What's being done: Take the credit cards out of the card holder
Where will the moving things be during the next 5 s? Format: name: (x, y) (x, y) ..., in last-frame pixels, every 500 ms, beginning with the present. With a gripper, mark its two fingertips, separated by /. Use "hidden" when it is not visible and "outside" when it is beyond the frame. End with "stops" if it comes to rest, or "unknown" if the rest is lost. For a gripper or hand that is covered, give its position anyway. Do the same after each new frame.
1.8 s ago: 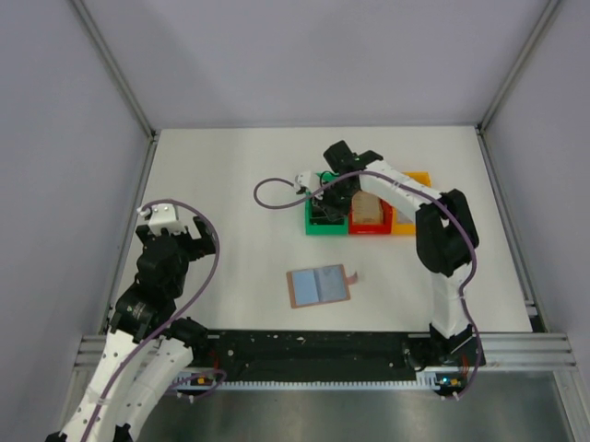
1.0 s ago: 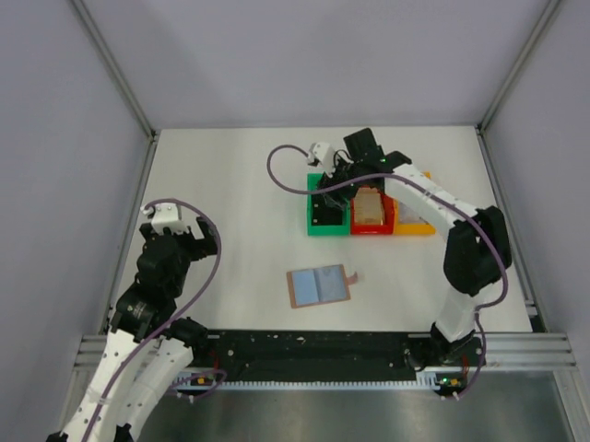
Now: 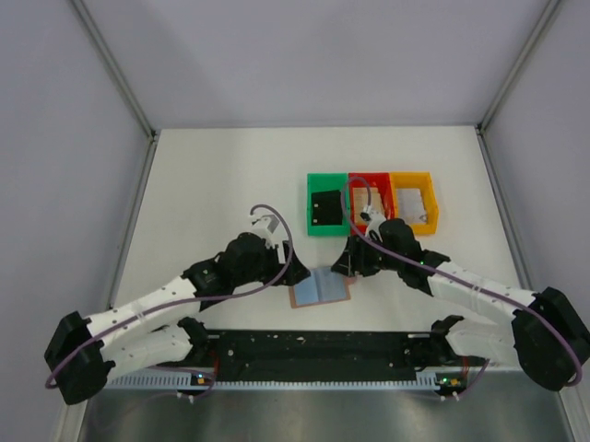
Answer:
robot's left gripper: (288, 272)/(308, 272) (290, 288)/(307, 286) (294, 289)/(302, 288) (296, 290)/(301, 290) (297, 292)/(300, 291) (299, 292)/(302, 291) (290, 290)/(293, 289) (289, 289)/(294, 288) (299, 287)/(303, 286) stops
robot's right gripper: (332, 268)/(345, 266) (331, 273)/(340, 272) (332, 276)/(340, 275) (335, 276)/(343, 275) (334, 278)/(339, 277) (318, 284)/(323, 283) (297, 284)/(301, 283) (323, 273)/(335, 271) (331, 279)/(340, 277) (326, 280)/(334, 279) (315, 285)/(321, 284)

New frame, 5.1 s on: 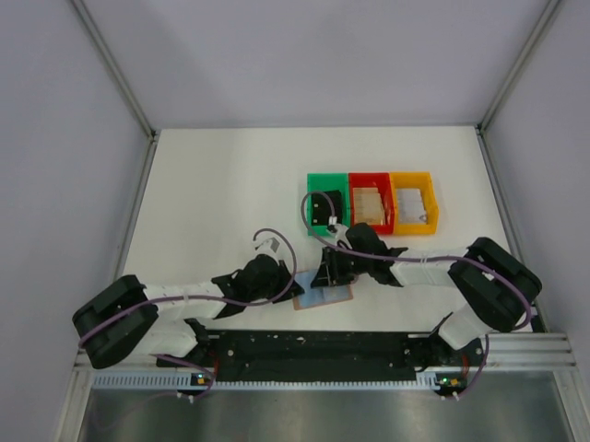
robot's left gripper: (301, 291)/(303, 290) (296, 289)/(299, 288) (287, 280)/(290, 279) (279, 278)/(284, 276) (314, 279)/(321, 276) (319, 288)/(324, 286) stops
robot's right gripper: (311, 285)/(317, 284) (305, 286)/(311, 285) (298, 282)/(303, 280) (303, 265)/(309, 262) (335, 276)/(339, 275) (337, 277)/(339, 276) stops

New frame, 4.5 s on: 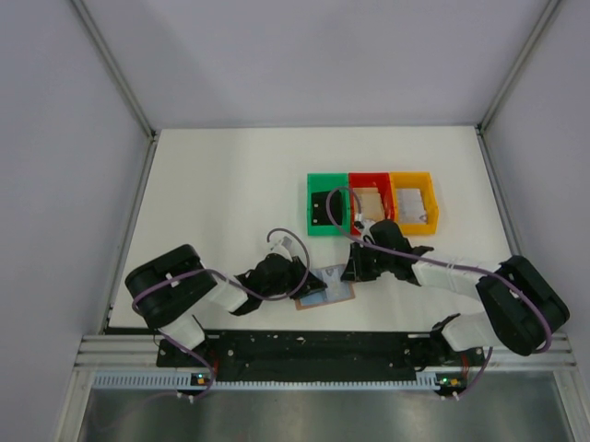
silver credit card: (336, 284) (333, 284) (331, 284) (329, 284) (326, 283) stops
robot's left gripper: (323, 286)/(326, 284) (322, 286)/(325, 284) (322, 286)/(322, 286) (319, 286)/(319, 286) (318, 282)/(318, 282) stops
robot's right gripper: (342, 278)/(344, 278) (340, 279)/(341, 279) (339, 279)/(340, 279) (337, 275)/(341, 275) (331, 276)/(336, 275) (329, 279)/(333, 279) (330, 277)/(334, 278) (329, 280)/(333, 281) (328, 279)/(329, 280) (333, 279)/(333, 279) (330, 276)/(334, 277)

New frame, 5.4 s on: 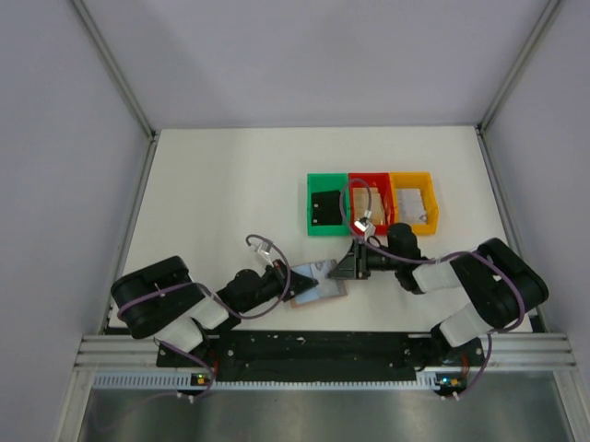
robot's left gripper: (318, 281)/(318, 281) (317, 279)/(317, 279) (316, 277)/(316, 277) (314, 285)/(319, 281) (323, 287)/(328, 284) (326, 288)/(329, 287) (328, 288)/(329, 288) (327, 288)/(327, 288) (327, 285)/(327, 285) (324, 284)/(324, 284) (316, 284)/(316, 284)
robot's right gripper: (327, 274)/(330, 274) (331, 274)/(331, 274) (337, 272)/(337, 272) (338, 273)/(338, 273) (337, 272)/(337, 272) (336, 271)/(336, 271) (336, 270)/(336, 270) (335, 272)/(336, 273) (337, 278)/(338, 279) stops

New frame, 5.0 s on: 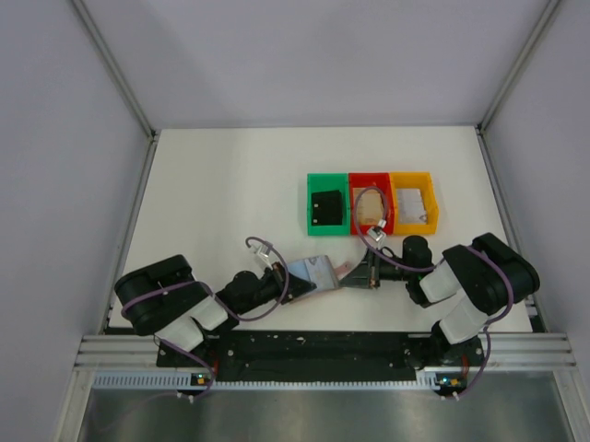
brown card holder: (310, 279) (312, 280) (312, 278) (312, 277) (312, 278) (316, 275) (319, 279) stops
robot's left gripper: (316, 284)/(316, 284) (318, 284)/(318, 284) (318, 284)/(318, 284) (317, 282)/(317, 282) (317, 287)/(317, 287) (315, 279)/(315, 279) (313, 280)/(313, 280) (311, 272)/(311, 271) (304, 282)/(309, 279) (309, 283)/(316, 281) (310, 281)/(317, 279)

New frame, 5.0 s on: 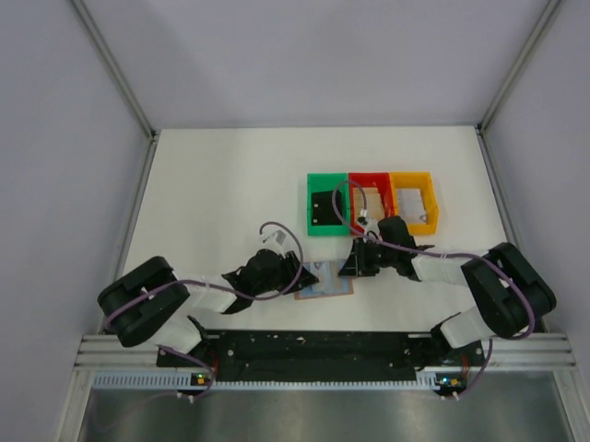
silver credit card: (323, 278) (323, 278) (319, 278) (313, 277) (301, 270) (296, 261) (301, 254) (305, 247) (341, 230) (378, 212) (416, 194)
robot's left gripper: (310, 281)/(318, 279) (318, 280)/(318, 280) (315, 279)/(315, 279) (314, 279)/(314, 279) (292, 274)/(292, 274) (299, 257)/(299, 257) (297, 267)/(297, 267) (299, 271)/(299, 271) (299, 273)/(299, 273) (250, 234)/(273, 254) (225, 232)/(253, 246)
robot's right gripper: (339, 274)/(341, 274) (339, 274)/(341, 274) (338, 274)/(340, 274) (332, 278)/(334, 278) (336, 276)/(338, 276) (330, 252)/(337, 242) (322, 251)/(324, 234) (312, 265)/(310, 255) (310, 265)/(310, 265) (354, 226)/(354, 226) (420, 187)/(420, 187)

